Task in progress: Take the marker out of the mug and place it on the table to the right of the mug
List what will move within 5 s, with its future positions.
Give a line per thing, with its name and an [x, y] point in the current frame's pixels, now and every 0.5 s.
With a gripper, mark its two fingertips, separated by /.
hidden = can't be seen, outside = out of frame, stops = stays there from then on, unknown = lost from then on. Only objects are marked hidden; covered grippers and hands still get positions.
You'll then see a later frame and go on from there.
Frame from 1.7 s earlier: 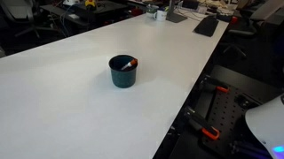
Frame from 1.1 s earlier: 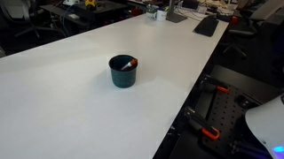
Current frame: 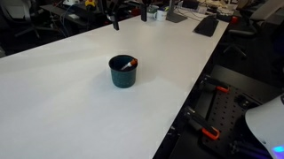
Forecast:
marker with orange-brown cap: [127, 66] [127, 66] [127, 66] [127, 66] [127, 66] [127, 66] [127, 66] hidden [127, 66] [122, 68] [122, 68]
gripper: [142, 21]/[117, 28] [141, 28]/[120, 36] [138, 31]/[119, 39] [139, 40]/[122, 49] [143, 61]/[132, 72] [142, 67]/[133, 77] [142, 66]/[132, 77] [146, 67]/[135, 79] [143, 69]/[132, 81] [124, 59]/[108, 70] [109, 44]/[88, 52]

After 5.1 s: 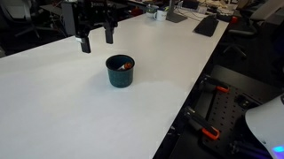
gripper: [109, 43]/[88, 52] [115, 45]/[95, 53] [119, 49]/[101, 57] [121, 50]/[105, 58] [123, 51]/[106, 59] [127, 53]/[111, 61] [128, 53]/[112, 61] [130, 53]/[113, 62] [131, 53]/[113, 62] [131, 53]/[112, 63] [132, 58]/[114, 68]

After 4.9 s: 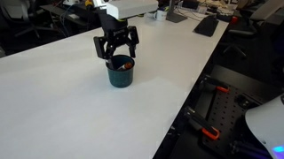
dark green mug: [120, 71] [116, 71] [114, 71] [112, 71] [112, 71] [112, 70] [111, 70] [110, 71] stops
marker with orange-brown cap: [122, 68] [119, 64] [116, 63] [114, 63] [112, 62] [114, 62] [116, 62] [114, 62] [110, 64] [110, 64] [107, 64]
gripper: [132, 57]/[114, 67] [130, 62]/[120, 67] [122, 65]/[119, 67] [118, 69]/[117, 69] [121, 66]/[110, 72] [124, 60]/[108, 69] [124, 57]/[107, 67] [123, 61]/[113, 68] [125, 59]/[110, 69] [130, 61]/[114, 72] [122, 57]/[105, 67]

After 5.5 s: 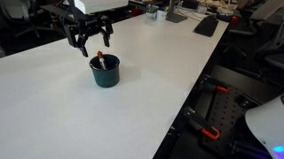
dark green mug: [106, 71] [106, 71] [106, 71] [106, 71] [106, 71] [106, 70] [106, 70] [102, 76] stops
marker with orange-brown cap: [103, 64] [106, 63] [106, 63] [105, 64] [105, 64] [103, 64] [101, 64] [82, 48] [37, 13] [61, 12] [97, 25]
gripper: [106, 46]/[87, 55] [106, 46]/[87, 55] [108, 49]/[88, 58] [105, 54]/[94, 58] [103, 55]/[99, 56] [101, 55]/[97, 56] [99, 55]/[94, 57] [76, 33]/[70, 34] outside outside [94, 11]/[89, 12]

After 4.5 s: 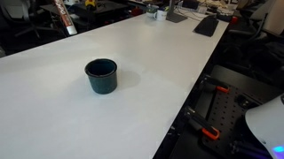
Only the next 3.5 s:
marker with orange-brown cap: [63, 12] [98, 26] [117, 42] [129, 56] [132, 62] [136, 61] [140, 59] [145, 58]
gripper: outside [96, 13]/[91, 14] [114, 32]/[111, 34] [126, 47]/[123, 49] [129, 48]/[122, 52] [131, 44]/[116, 53] [120, 40]/[104, 48] [108, 35]/[90, 41]

